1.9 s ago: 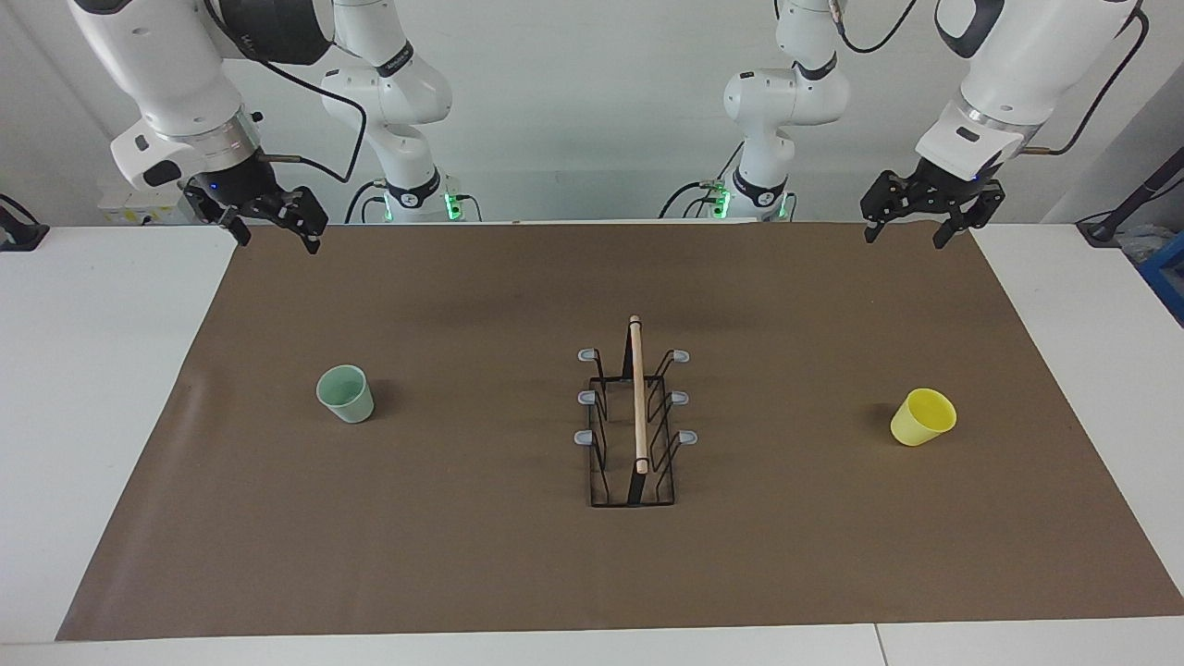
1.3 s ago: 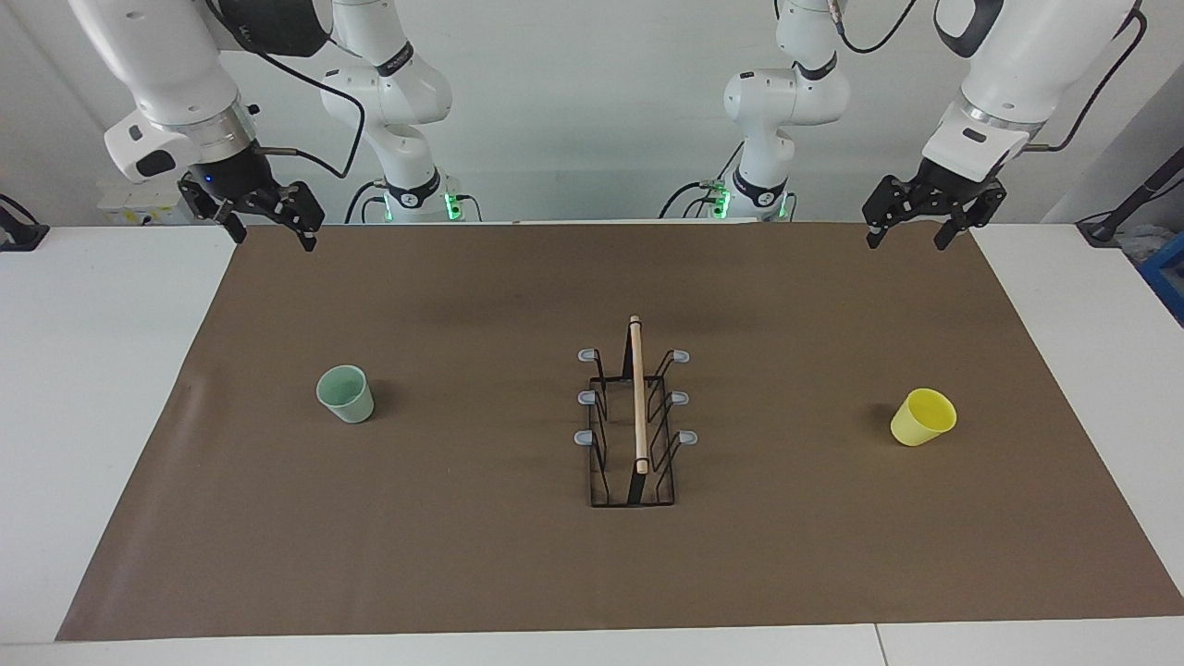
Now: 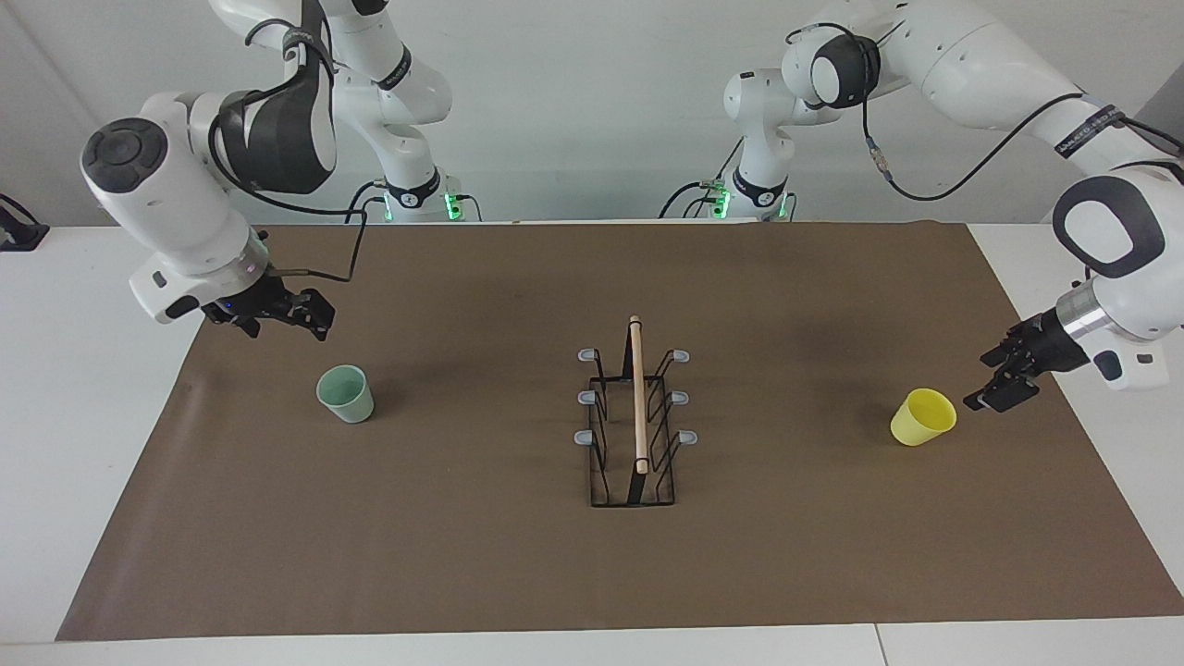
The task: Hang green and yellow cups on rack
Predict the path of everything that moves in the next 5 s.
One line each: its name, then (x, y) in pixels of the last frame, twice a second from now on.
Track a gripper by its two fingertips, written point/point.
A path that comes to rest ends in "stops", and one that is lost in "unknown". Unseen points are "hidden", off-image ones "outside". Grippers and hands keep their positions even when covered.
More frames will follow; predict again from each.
yellow cup: (923, 416) (923, 416) (923, 416) (923, 416) (923, 417) (923, 421) (915, 428) (912, 445) (908, 443) (873, 397) (786, 363)
robot's left gripper: (974, 404)/(988, 364) (1025, 454)/(1004, 405) (1012, 462)/(977, 417) (988, 436)/(946, 396) (954, 432)/(909, 397) (955, 447)/(904, 416) (931, 456)/(881, 424) (933, 459)/(895, 437) (960, 449)/(921, 426) (910, 401)/(888, 377) (789, 367)/(796, 346)
robot's right gripper: (259, 332)/(321, 335) (264, 355)/(329, 353) (296, 346)/(357, 324) (339, 356)/(378, 319) (383, 379)/(388, 334) (388, 394)/(380, 349) (381, 395)/(374, 352) (382, 407)/(374, 367) (366, 415)/(357, 374) (346, 420)/(339, 380) (344, 422)/(339, 392)

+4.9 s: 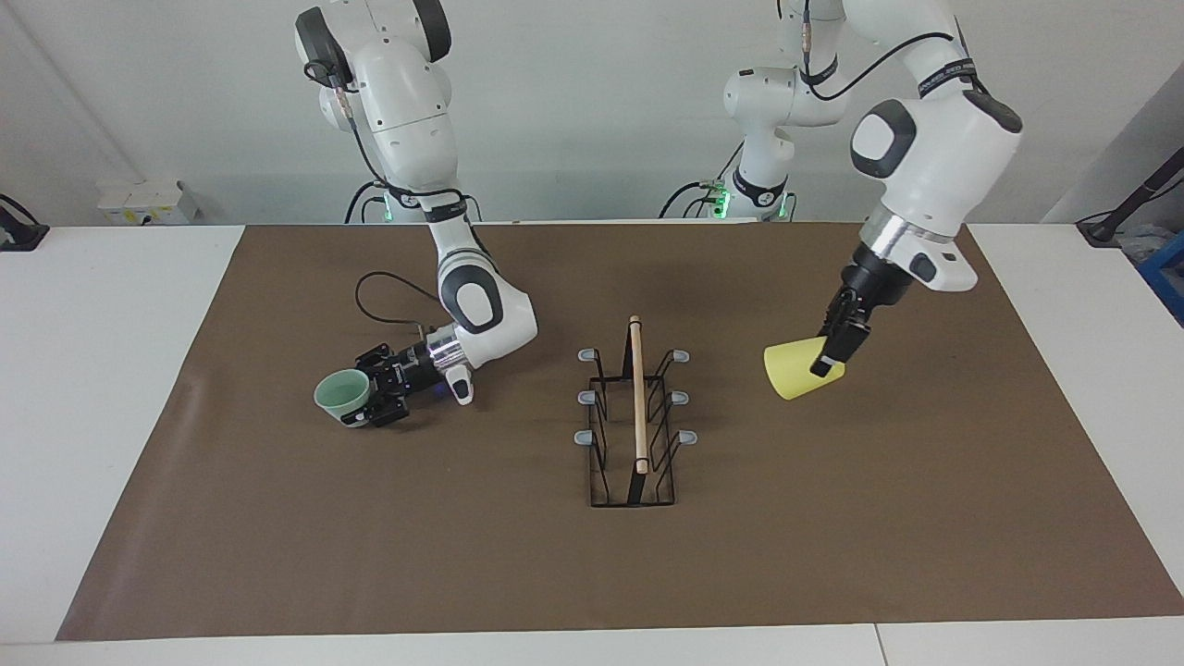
green cup: (346, 396) (350, 365) (343, 339) (363, 328) (392, 326) (410, 325) (370, 306) (388, 283) (505, 300) (565, 316) (587, 330)
yellow cup: (803, 366) (734, 354) (693, 351) (676, 355) (672, 362) stops
robot's left gripper: (820, 372)/(821, 350) (719, 354)/(741, 336) (697, 356)/(723, 339) (662, 351)/(688, 335) (668, 349)/(705, 324) (737, 326)/(789, 309) (841, 274)/(900, 277) (881, 248)/(945, 255) (860, 241)/(926, 249) stops
robot's right gripper: (343, 421)/(337, 390) (353, 400)/(357, 372) (325, 346)/(348, 322) (336, 339)/(370, 318) (378, 349)/(415, 325) (407, 348)/(440, 317) (372, 336)/(402, 300) (391, 312)/(417, 271) (503, 333)/(531, 297) (564, 336)/(592, 305) (587, 350)/(614, 321)

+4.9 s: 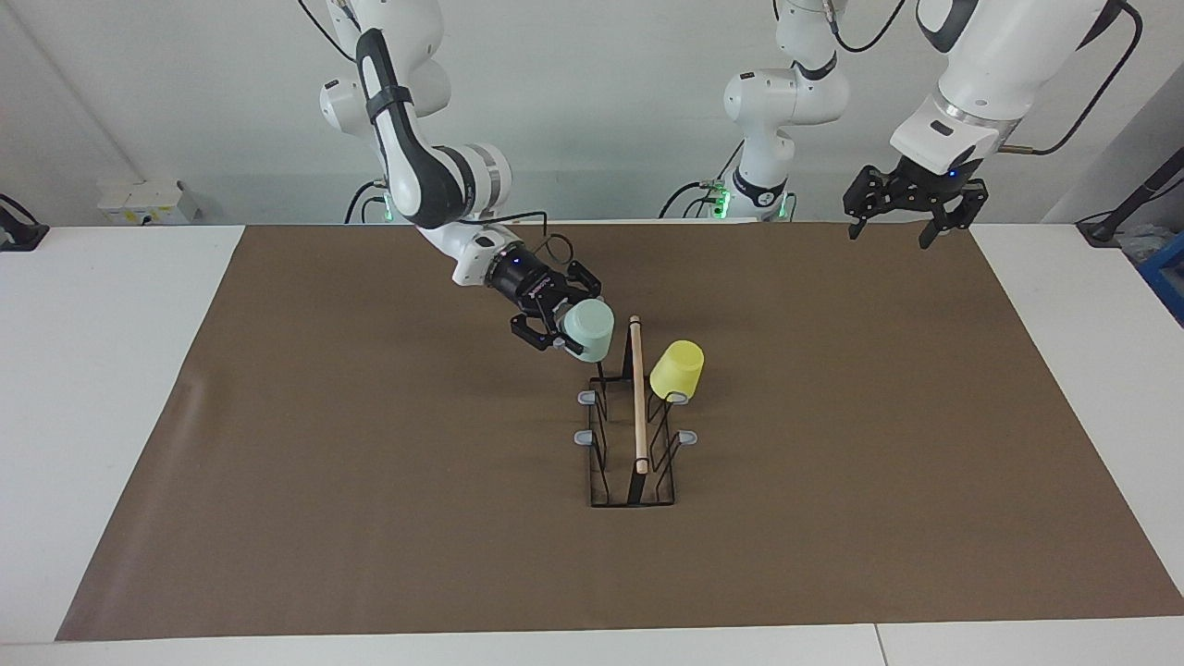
green cup: (586, 329) (593, 336) (589, 345) (591, 354) (589, 366) stops
robot's right gripper: (583, 350)/(610, 322) (591, 356)/(616, 328) (583, 366)/(609, 339) (587, 372)/(614, 342) (572, 374)/(609, 336) (513, 355)/(562, 322) (399, 384)/(458, 358) (331, 409)/(389, 378) (319, 403)/(374, 366) (286, 344)/(354, 322) (291, 268)/(358, 271)

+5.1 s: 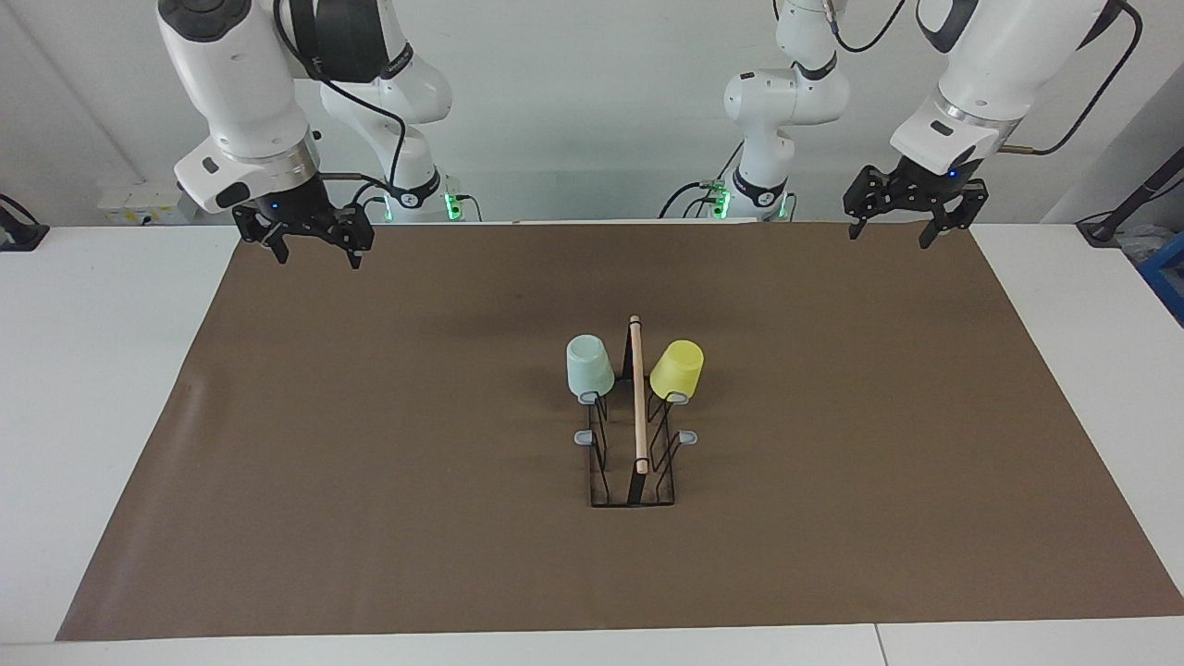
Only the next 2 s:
robot's right gripper: (287, 259)/(354, 264) (260, 244)/(322, 252) stops

